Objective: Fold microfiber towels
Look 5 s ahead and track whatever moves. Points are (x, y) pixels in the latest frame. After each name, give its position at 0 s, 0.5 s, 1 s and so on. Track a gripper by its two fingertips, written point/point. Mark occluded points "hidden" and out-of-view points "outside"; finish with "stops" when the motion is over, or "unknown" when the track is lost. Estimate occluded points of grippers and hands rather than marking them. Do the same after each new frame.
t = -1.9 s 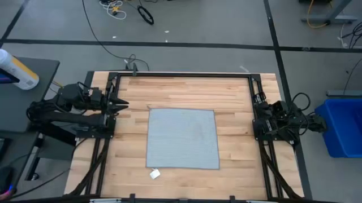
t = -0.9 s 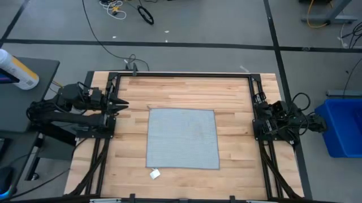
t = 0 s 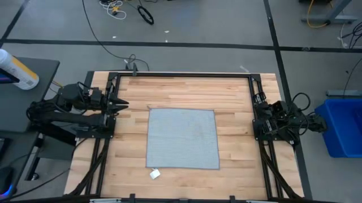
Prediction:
robot's left gripper: (130, 103)/(129, 106) (130, 103)/(129, 106) (130, 103)/(129, 106) (129, 102)/(129, 105) (127, 96)/(126, 99) (128, 98)/(127, 101) (146, 114)/(146, 116) (151, 117)/(152, 119) (153, 131)/(152, 133) (147, 154)/(146, 156) (149, 166)/(147, 172)
robot's right gripper: (255, 109)/(254, 108) (255, 109)/(254, 108) (255, 106)/(255, 105) (261, 91)/(261, 90) (252, 107)/(252, 106) (232, 118)/(231, 117) (216, 125)/(216, 123) (205, 127)/(205, 122) (201, 148)/(200, 143) (213, 166)/(211, 160) (221, 179)/(220, 171)

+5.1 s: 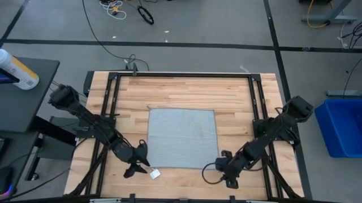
robot's right gripper: (221, 180)/(220, 173) (221, 180)/(221, 172) (219, 175)/(219, 167) (218, 174)/(218, 165) (218, 175)/(218, 166) (218, 174)/(218, 166) (218, 175)/(217, 167) stops

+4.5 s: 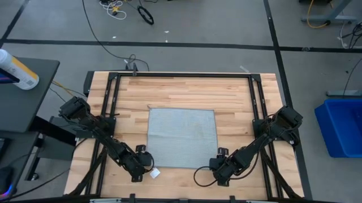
robot's right gripper: (216, 173)/(216, 165) (215, 174)/(215, 166) (215, 173)/(215, 167) (216, 177)/(216, 168) (216, 175)/(216, 167) (212, 170)/(213, 162) (213, 167)/(213, 158) (213, 166)/(214, 158) (210, 167)/(211, 158) (210, 164)/(211, 159) (211, 161)/(211, 161)

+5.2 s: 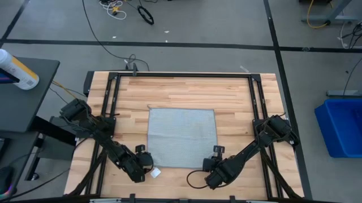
light blue microfiber towel: (183, 138) (183, 138) (182, 137) (182, 136) (181, 134) (180, 129) (179, 126) (179, 125) (176, 128) (175, 132) (175, 134)
robot's left gripper: (149, 163)/(149, 170) (153, 161)/(153, 168) (153, 163)/(153, 164) (148, 159)/(148, 159) (146, 154)/(146, 154) (138, 142)/(138, 143) (138, 136)/(138, 137) (138, 132)/(138, 132) (138, 132)/(138, 133) (139, 143)/(139, 143) (140, 146)/(140, 146)
robot's right gripper: (211, 161)/(211, 161) (211, 161)/(211, 161) (211, 161)/(211, 161) (212, 160)/(212, 160) (211, 157)/(211, 157) (213, 150)/(213, 150) (215, 144)/(215, 144) (215, 136)/(215, 136) (214, 142)/(214, 142) (214, 150)/(214, 150) (216, 149)/(216, 149)

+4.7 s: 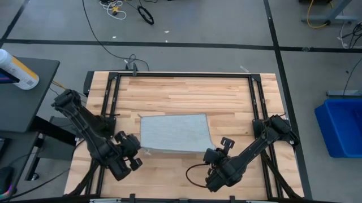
light blue microfiber towel: (175, 134) (174, 134) (174, 133) (174, 132) (174, 131) (174, 129) (174, 128) stops
robot's left gripper: (140, 147)/(140, 148) (141, 143)/(141, 144) (141, 137)/(141, 137) (139, 133)/(140, 133) (142, 125)/(142, 125) (142, 119)/(142, 119) (142, 118)/(142, 118) (137, 113)/(137, 113) (140, 110)/(140, 110) (140, 113)/(140, 113) (142, 115)/(142, 115)
robot's right gripper: (216, 150)/(216, 150) (214, 146)/(214, 146) (208, 132)/(208, 132) (208, 128)/(208, 128) (206, 122)/(206, 122) (206, 119)/(206, 119) (208, 119)/(208, 119) (206, 115)/(206, 115) stops

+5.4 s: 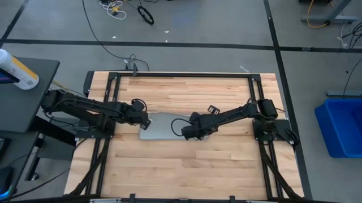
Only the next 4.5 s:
robot's left gripper: (142, 115)/(142, 115) (142, 117)/(143, 117) (143, 116)/(143, 116) (142, 113)/(144, 115) (139, 112)/(144, 115) (140, 117)/(145, 120) (143, 128)/(148, 132) (142, 137)/(146, 142) (145, 148)/(149, 153) (145, 150)/(148, 156)
robot's right gripper: (206, 119)/(206, 119) (206, 120)/(206, 120) (206, 117)/(206, 117) (204, 118)/(207, 114) (205, 118)/(208, 114) (204, 126)/(208, 120) (201, 139)/(205, 134) (203, 143)/(206, 137) (214, 150)/(217, 142) (203, 154)/(206, 148)

